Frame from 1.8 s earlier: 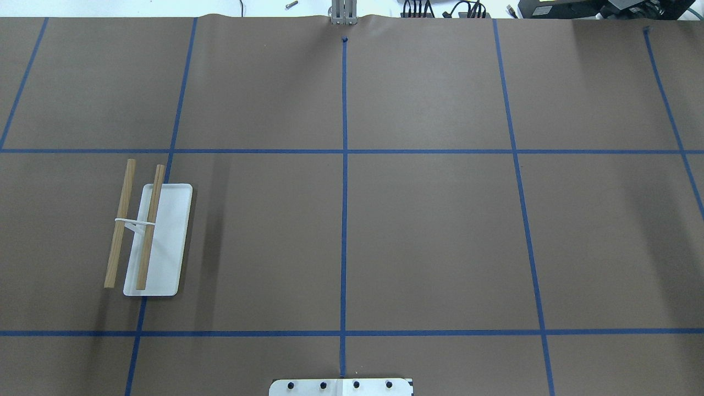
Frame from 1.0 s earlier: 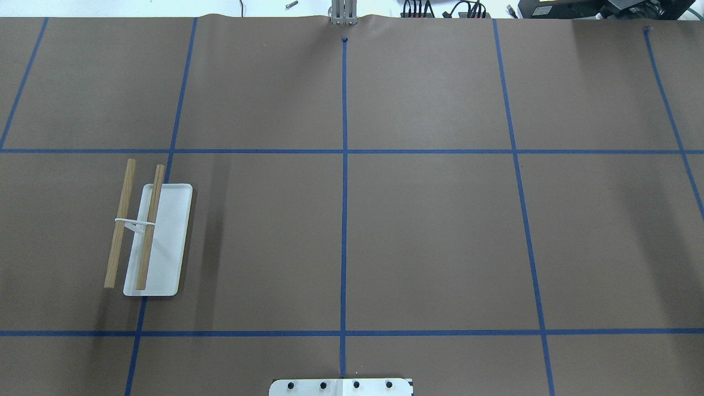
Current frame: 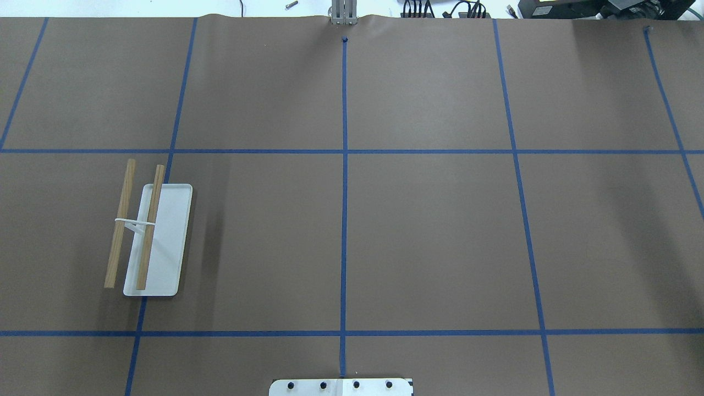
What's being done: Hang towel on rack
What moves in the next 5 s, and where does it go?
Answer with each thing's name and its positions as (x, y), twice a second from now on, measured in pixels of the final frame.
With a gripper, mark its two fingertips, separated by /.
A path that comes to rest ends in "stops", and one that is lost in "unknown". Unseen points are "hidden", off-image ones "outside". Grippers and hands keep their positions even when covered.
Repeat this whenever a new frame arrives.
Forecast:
blue towel: hidden hidden hidden hidden hidden hidden hidden hidden hidden (651, 105) (550, 100)
robot's right gripper: outside outside outside outside outside outside outside outside outside (701, 96)/(703, 95) (546, 75)/(548, 74)

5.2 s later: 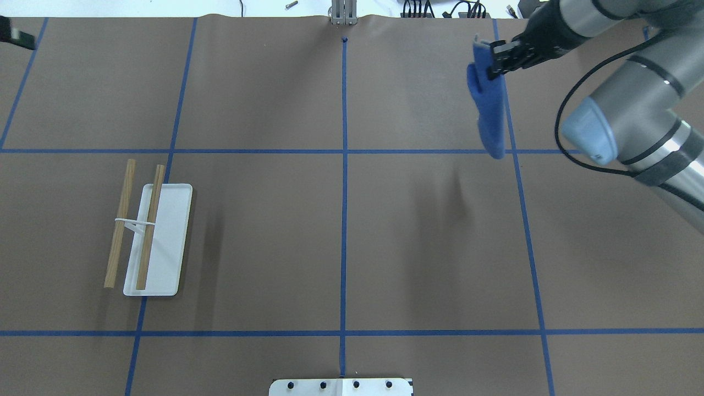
blue towel: (487, 98) (388, 121) (327, 149) (313, 164) (309, 168) (309, 167) (311, 166) (313, 165) (314, 164) (318, 163) (327, 159)
robot's left gripper: outside/(29, 47) (174, 86)/(211, 69) (247, 112)/(280, 78) (268, 117)/(298, 78) (289, 121)/(308, 98) (295, 123)/(309, 106) (289, 128)/(305, 108) (289, 128)/(305, 109) (296, 128)/(306, 116) (301, 124)/(302, 123) (297, 126)/(298, 125)
robot's right gripper: (491, 76)/(494, 76) (386, 105)/(389, 105) (323, 137)/(326, 136) (307, 152)/(309, 151) (303, 155)/(306, 154) (303, 155)/(306, 154) (305, 150)/(308, 149) (307, 146)/(310, 145) (307, 146)/(310, 145) (308, 145)/(311, 145) (310, 139)/(321, 138)

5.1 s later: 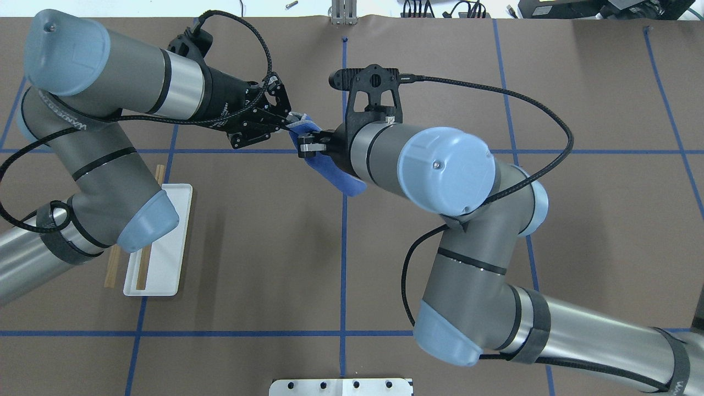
blue towel: (328, 158) (293, 162) (252, 177) (203, 197) (150, 191) stops
robot's left gripper: (296, 126)/(297, 125) (280, 130)/(281, 129) (235, 146)/(236, 145) (171, 169)/(172, 168) (100, 165)/(101, 165) (77, 167)/(78, 166) (63, 172)/(81, 165) (38, 165)/(70, 153) outside/(19, 141) outside outside
robot's right gripper: (311, 136)/(326, 135) (362, 103)/(409, 104) (458, 77)/(504, 72) (532, 74)/(575, 64) (598, 86)/(639, 70) (604, 88)/(645, 71) (605, 88)/(646, 72) (618, 100)/(660, 85) (674, 117)/outside outside outside

